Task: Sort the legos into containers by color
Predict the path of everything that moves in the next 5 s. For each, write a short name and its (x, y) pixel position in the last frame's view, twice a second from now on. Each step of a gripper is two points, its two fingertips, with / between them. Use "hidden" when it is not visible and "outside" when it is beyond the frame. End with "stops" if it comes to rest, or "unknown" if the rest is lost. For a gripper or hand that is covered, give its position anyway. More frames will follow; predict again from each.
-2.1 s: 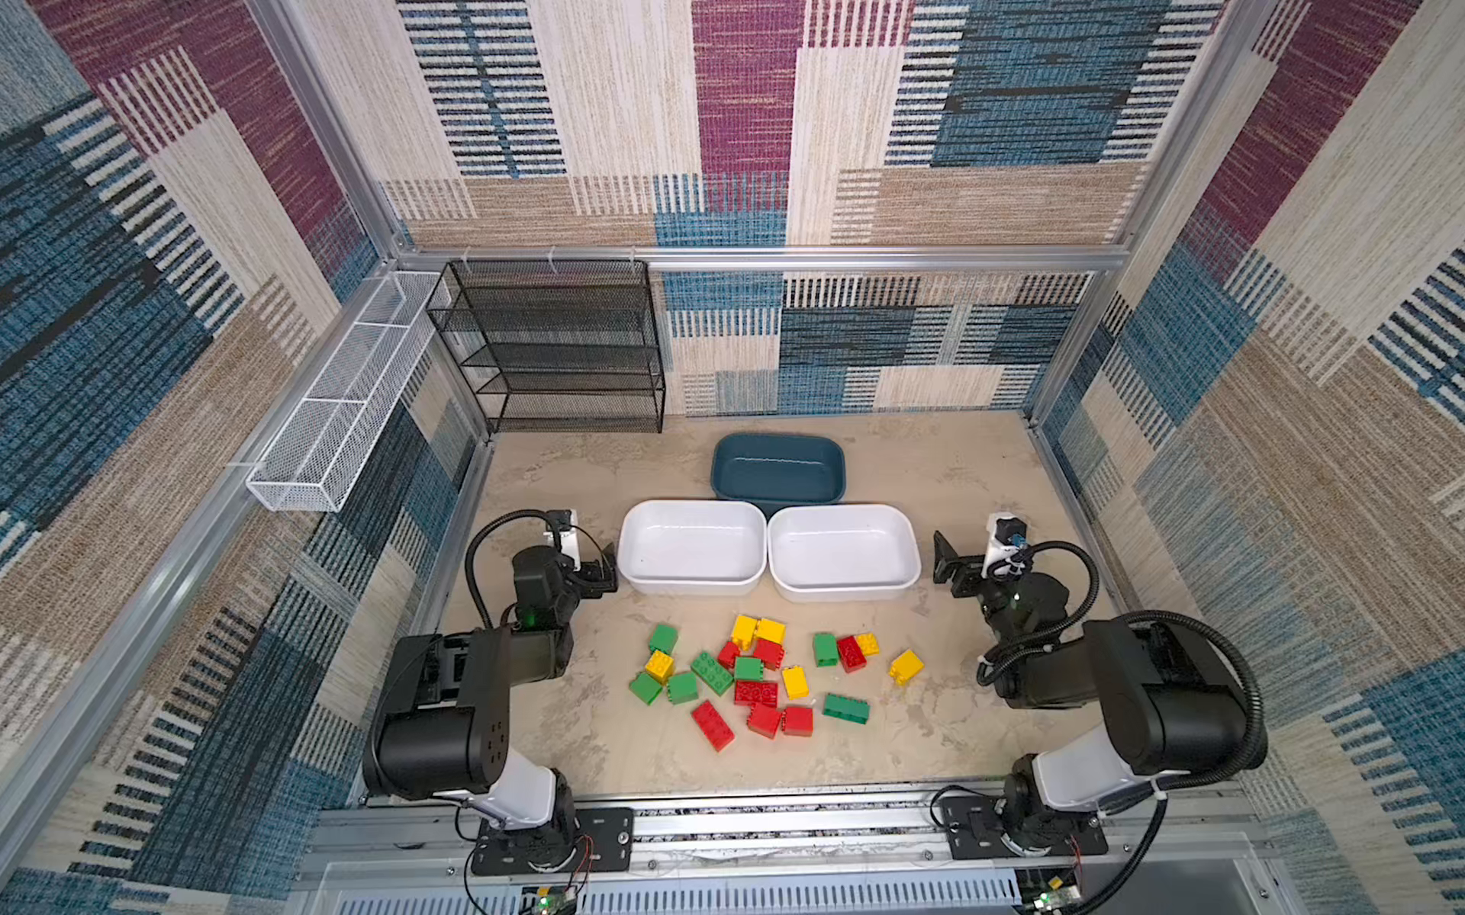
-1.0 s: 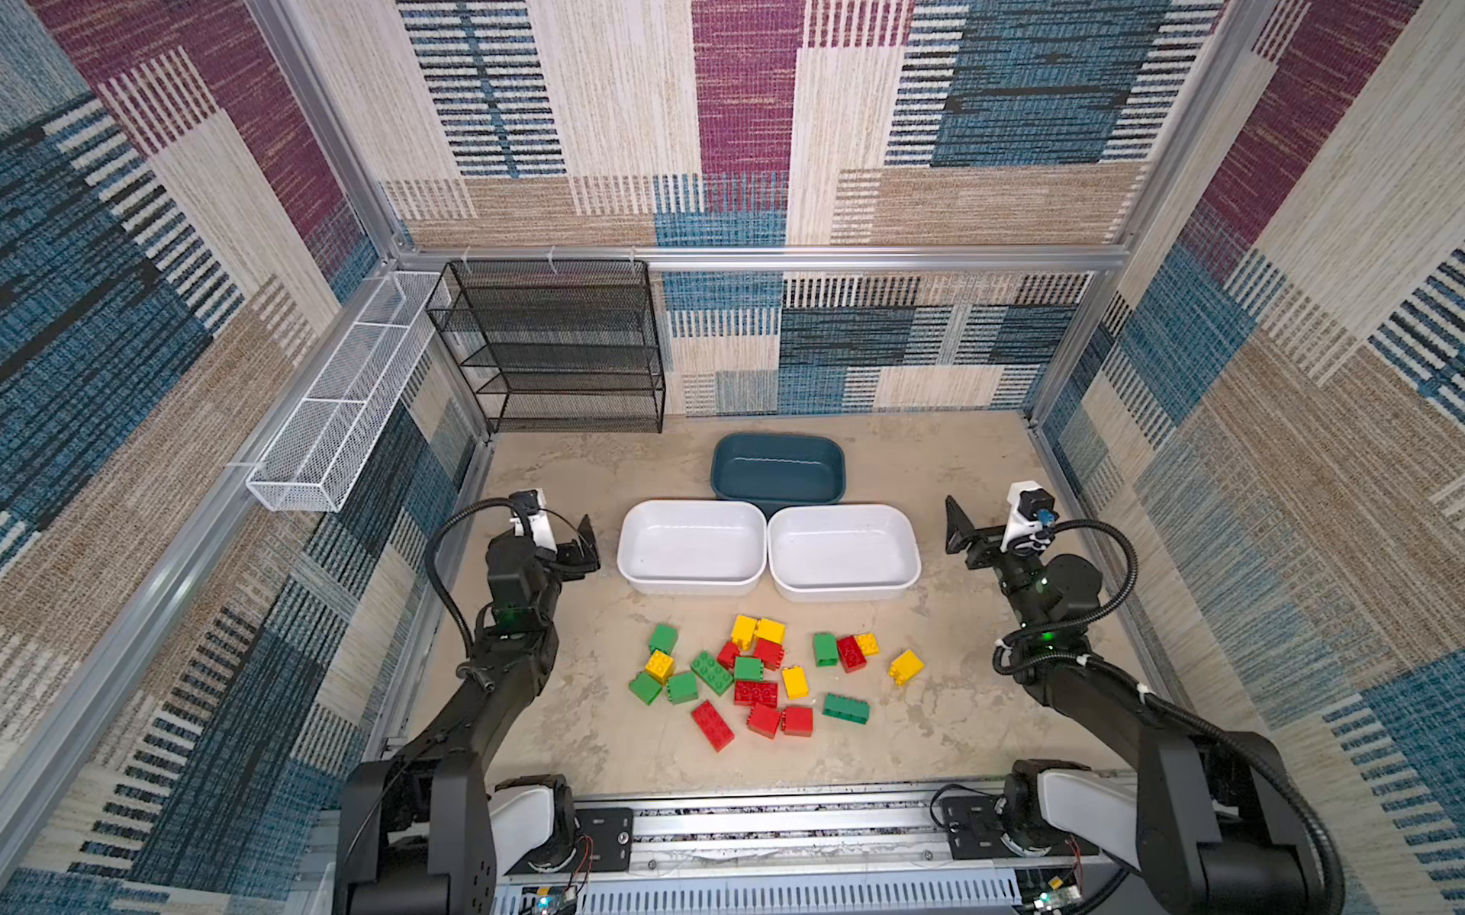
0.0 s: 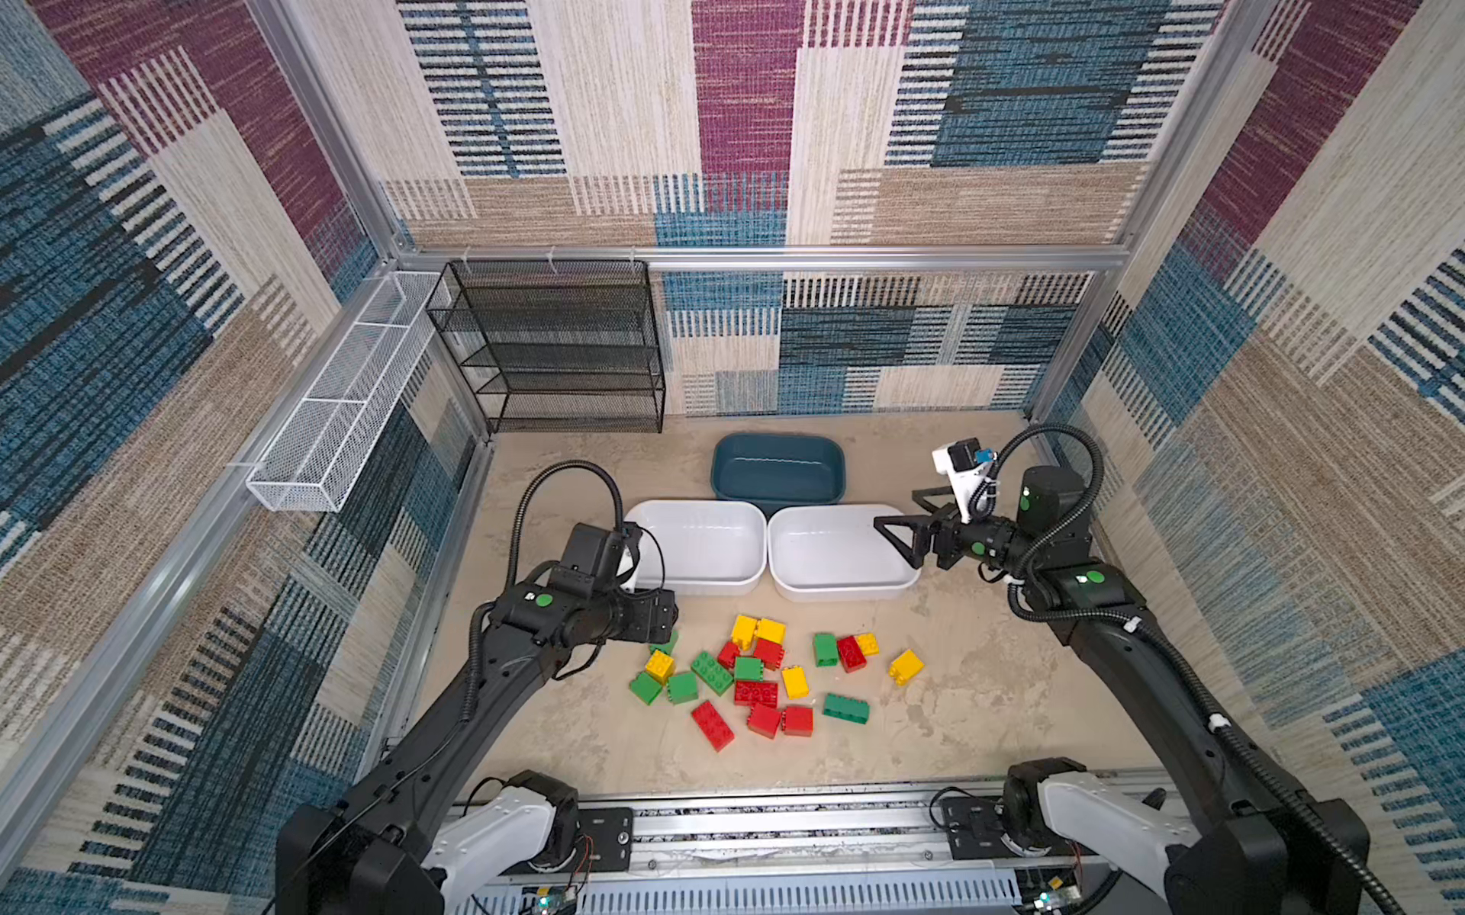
small green brick: (664, 638) (664, 638) hidden hidden hidden hidden (662, 543) stops
robot's left gripper: (623, 609)/(677, 615) (642, 618)/(686, 631) (646, 627)/(682, 642) (659, 636)/(675, 645) (661, 610)/(679, 618) (651, 538)/(670, 542) (654, 537)/(672, 539) (646, 531)/(682, 534) (636, 609)/(681, 615) (637, 658)/(674, 665) (644, 664)/(670, 669)
robot's right gripper: (875, 522)/(911, 497) (843, 578)/(873, 552) (841, 580)/(871, 555) (841, 584)/(872, 559) (842, 578)/(872, 553) (843, 568)/(874, 542) (841, 571)/(874, 547) stops

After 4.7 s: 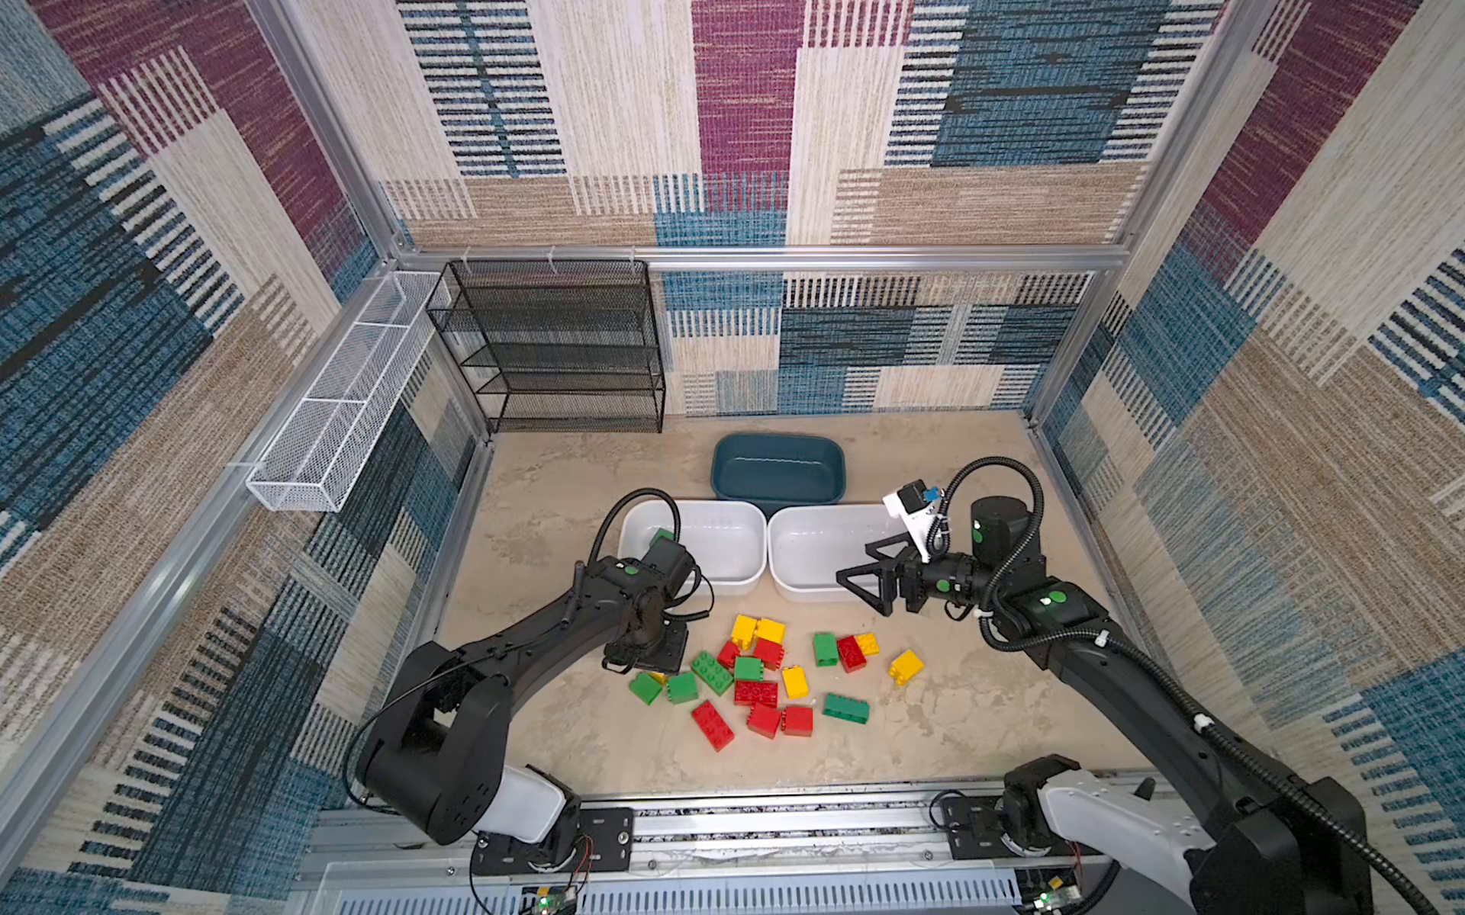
small yellow brick: (659, 666) hidden hidden hidden hidden hidden (760, 483) stops
robot's left gripper: (639, 659)/(674, 665) (648, 664)/(667, 667) (654, 625)/(673, 629) (697, 524)/(716, 528) (734, 466)/(750, 468) (737, 461)/(752, 463) (720, 444)/(754, 449) (662, 555)/(702, 559) (616, 653)/(655, 635) (620, 690)/(653, 665) (628, 706)/(650, 689)
robot's right gripper: (837, 576)/(865, 550) (837, 578)/(864, 552) (838, 571)/(867, 546) (839, 561)/(872, 537) (840, 548)/(876, 525) (845, 542)/(881, 521) (846, 543)/(881, 520) (843, 553)/(874, 529) (834, 567)/(863, 544) stops

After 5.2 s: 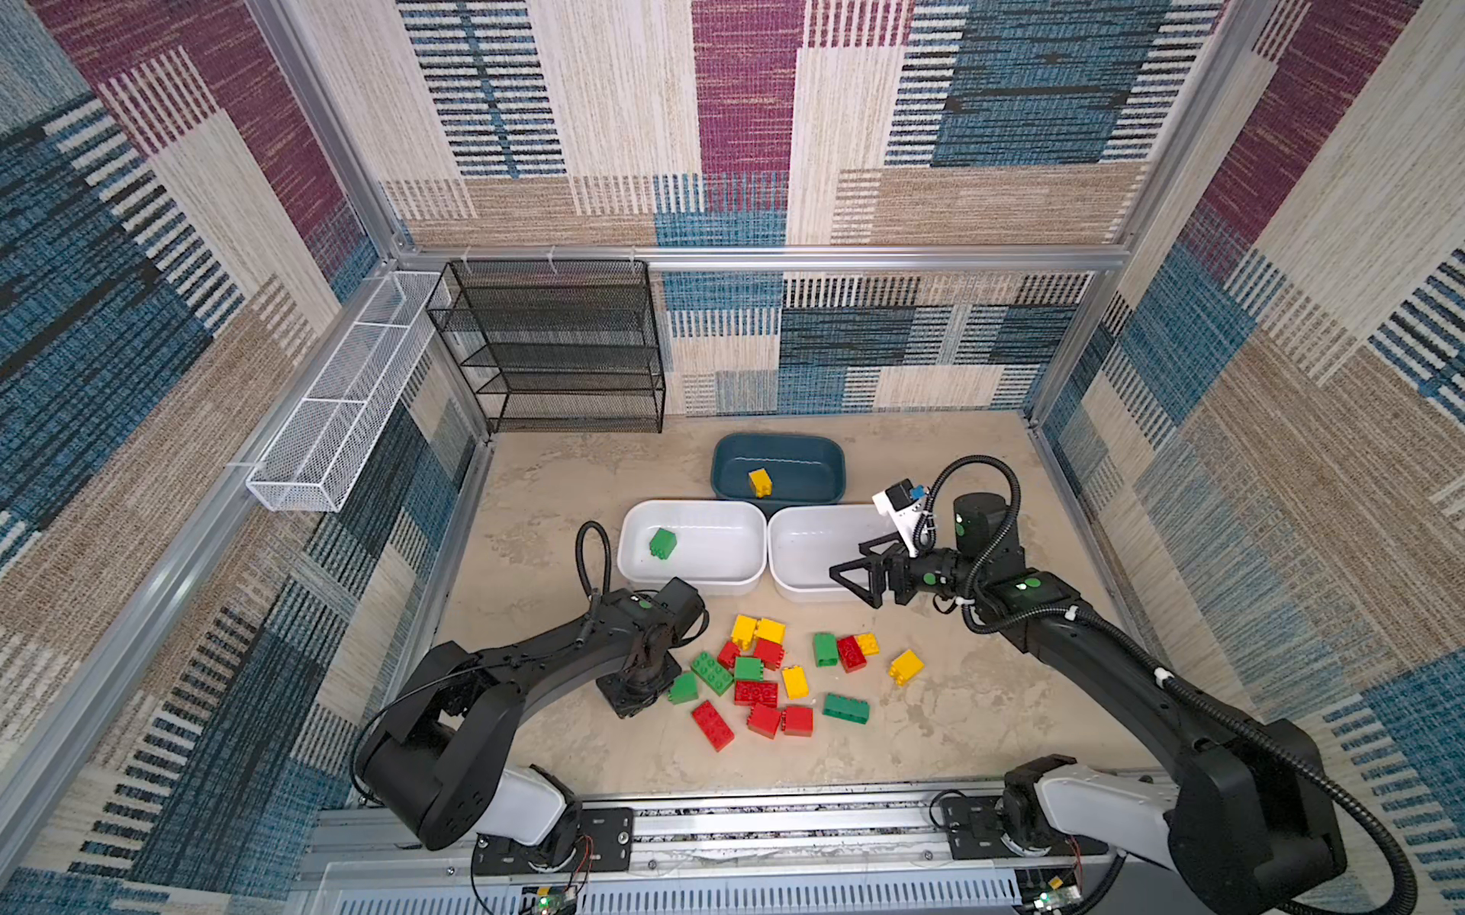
robot's left gripper: (630, 703)/(647, 691) (644, 605)/(663, 598) (677, 543)/(696, 543) (658, 552)/(690, 555) (658, 596)/(701, 606) (670, 650)/(697, 676) (676, 676)/(694, 705) (679, 667)/(687, 682) (688, 549)/(702, 559) (685, 534)/(701, 540) (668, 529)/(698, 538)

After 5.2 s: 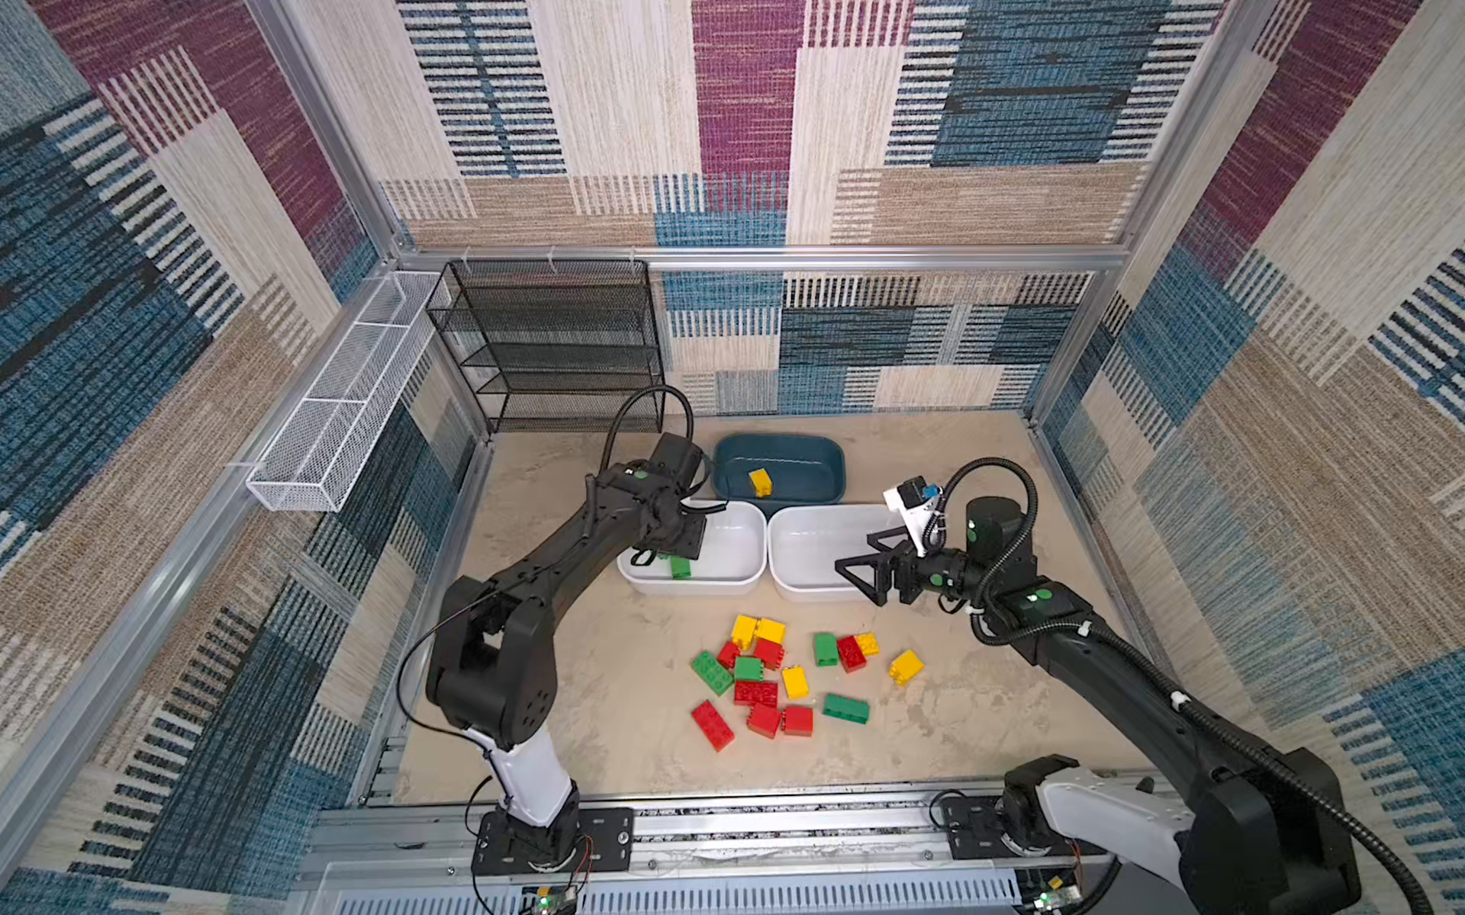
long green brick: (712, 673) (712, 673) (712, 673) (709, 679) (710, 648) (712, 592) (710, 551) (703, 560) hidden (703, 560) (703, 560)
robot's left gripper: (663, 542)/(696, 548) (662, 646)/(699, 639) (679, 663)/(714, 651) (688, 682)/(719, 671) (704, 664)/(721, 659) (690, 558)/(709, 559) (705, 548)/(722, 551) (686, 534)/(719, 544) (683, 629)/(722, 636) (680, 708)/(722, 694) (686, 736)/(716, 721)

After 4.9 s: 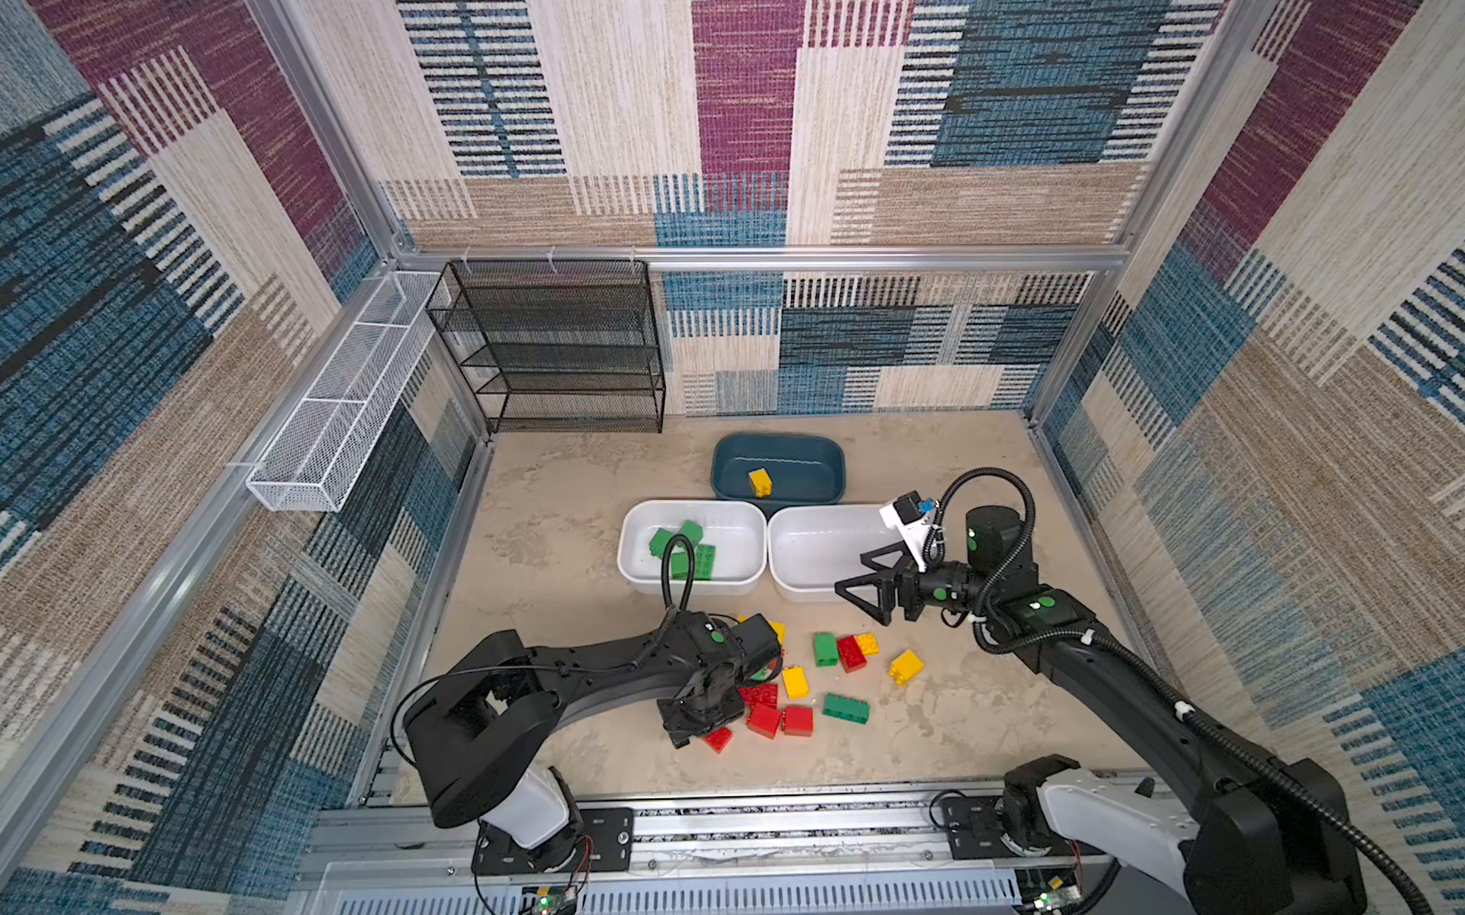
long red brick: (710, 727) (711, 717) (735, 609) (792, 548) stops
small red brick: hidden hidden (732, 654) (732, 654) (732, 654) (732, 654) (732, 654) (732, 654) hidden hidden (817, 549)
robot's left gripper: (683, 733)/(717, 716) (706, 718)/(722, 710) (725, 581)/(743, 580) (794, 538)/(809, 539) (783, 533)/(814, 539) (742, 571)/(781, 581) (712, 637)/(745, 641) (715, 655)/(741, 657) (720, 659)/(733, 660) (771, 574)/(784, 576) (817, 535)/(831, 537)
robot's right gripper: (836, 587)/(860, 560) (836, 588)/(861, 561) (847, 569)/(878, 545) (862, 559)/(896, 537) (864, 561)/(898, 539) (863, 567)/(894, 545) (861, 574)/(891, 552) (862, 576)/(892, 554) (863, 578)/(893, 555) (867, 570)/(901, 549) (873, 564)/(910, 544)

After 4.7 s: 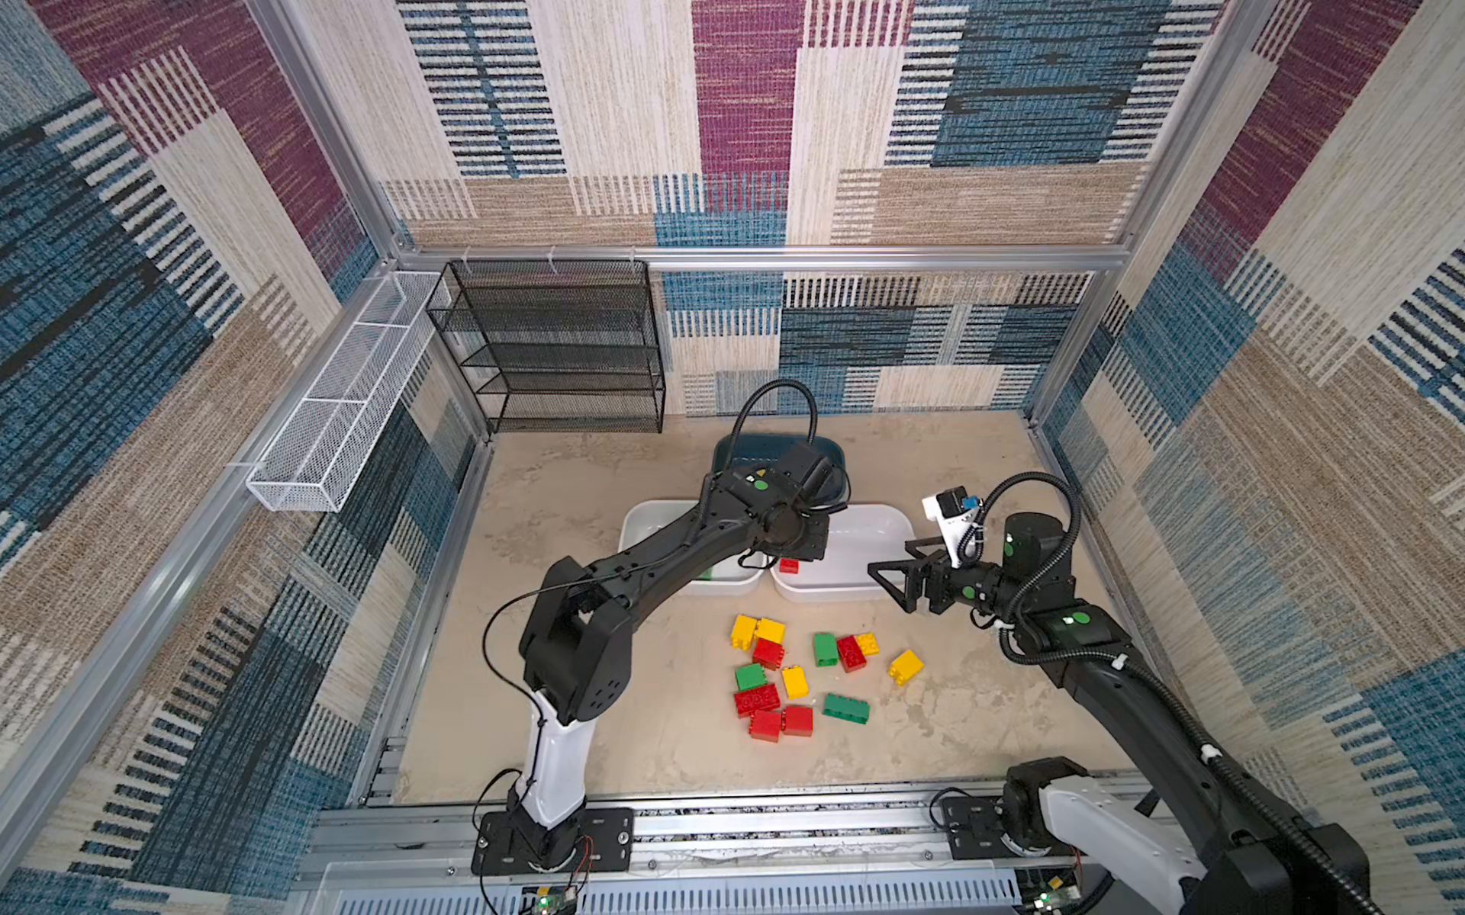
robot's left gripper: (801, 545)/(814, 546) (804, 535)/(832, 539) (762, 582)/(795, 590) (725, 634)/(756, 643) (732, 629)/(757, 636) (729, 629)/(753, 635) (735, 636)/(751, 640) (760, 590)/(777, 594) (783, 513)/(799, 516) (748, 467)/(762, 469) (728, 465)/(755, 470)

